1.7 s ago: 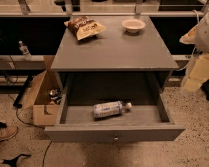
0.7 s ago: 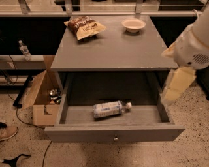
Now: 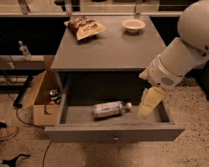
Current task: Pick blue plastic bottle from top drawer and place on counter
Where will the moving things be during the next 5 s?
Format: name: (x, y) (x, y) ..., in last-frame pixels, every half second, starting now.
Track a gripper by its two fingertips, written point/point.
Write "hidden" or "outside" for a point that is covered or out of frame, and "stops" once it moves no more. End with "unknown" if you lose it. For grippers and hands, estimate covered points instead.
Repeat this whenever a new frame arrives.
robot gripper with yellow fingers: (141, 117)/(139, 76) (139, 117)/(138, 77) (134, 116)/(134, 78) (129, 116)/(129, 79) (124, 116)/(124, 80) (116, 117)/(117, 82) (113, 117)/(113, 84) (112, 116)/(112, 85) (112, 117)/(110, 85) (110, 117)/(107, 86) (110, 116)/(107, 89)

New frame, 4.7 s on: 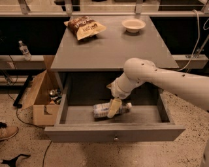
clear plastic bottle with blue and white label: (111, 109) (112, 108) (112, 107) (114, 105) (122, 96) (131, 86) (139, 78) (146, 70) (145, 58) (138, 44) (130, 36)
robot gripper with yellow fingers: (110, 117)/(106, 86) (110, 115)/(107, 91) (110, 113)/(108, 95) (111, 111)/(110, 97) (120, 103)/(119, 87) (129, 93)/(128, 77) (136, 85)/(136, 69) (143, 77)/(144, 60) (141, 65)/(142, 48) (134, 51)/(136, 35) (126, 42)/(128, 28)

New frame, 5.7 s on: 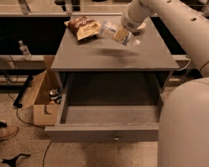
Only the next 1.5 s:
clear plastic bottle with blue and white label: (118, 34) (112, 37) (107, 41) (105, 43)
robot gripper with yellow fingers: (116, 40)/(118, 27) (112, 44)/(116, 25) (114, 51)/(119, 23) (117, 53)/(121, 23)

